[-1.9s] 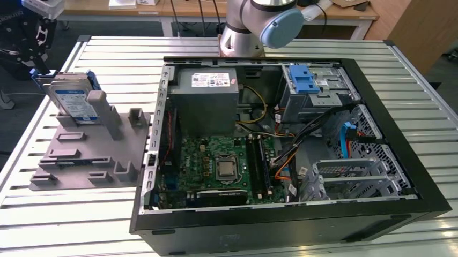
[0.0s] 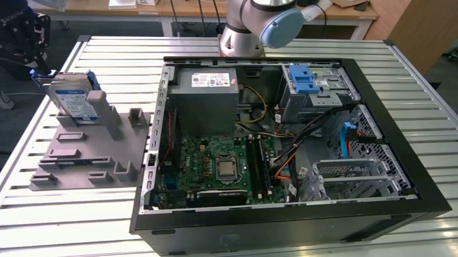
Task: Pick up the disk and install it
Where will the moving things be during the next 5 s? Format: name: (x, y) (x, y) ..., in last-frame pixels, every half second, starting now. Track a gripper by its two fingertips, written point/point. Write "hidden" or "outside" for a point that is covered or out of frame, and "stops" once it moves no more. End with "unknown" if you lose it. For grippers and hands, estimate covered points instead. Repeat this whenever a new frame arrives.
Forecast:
gripper: (46, 76)/(46, 76) (46, 76)/(46, 76) (46, 76)/(46, 76) (46, 76)/(46, 76) (47, 74)/(47, 74) (48, 71)/(43, 77) (50, 68)/(40, 79) (52, 67)/(40, 81) (52, 69)/(41, 83) (52, 71)/(42, 84) (54, 73)/(44, 87)

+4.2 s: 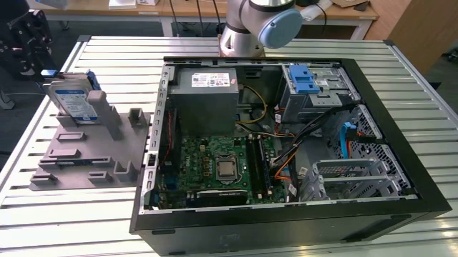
gripper: (52, 69)/(41, 83) (53, 72)/(43, 85) (55, 74)/(44, 88) (56, 76)/(46, 90) (57, 78)/(47, 92) (58, 80)/(49, 94) stops

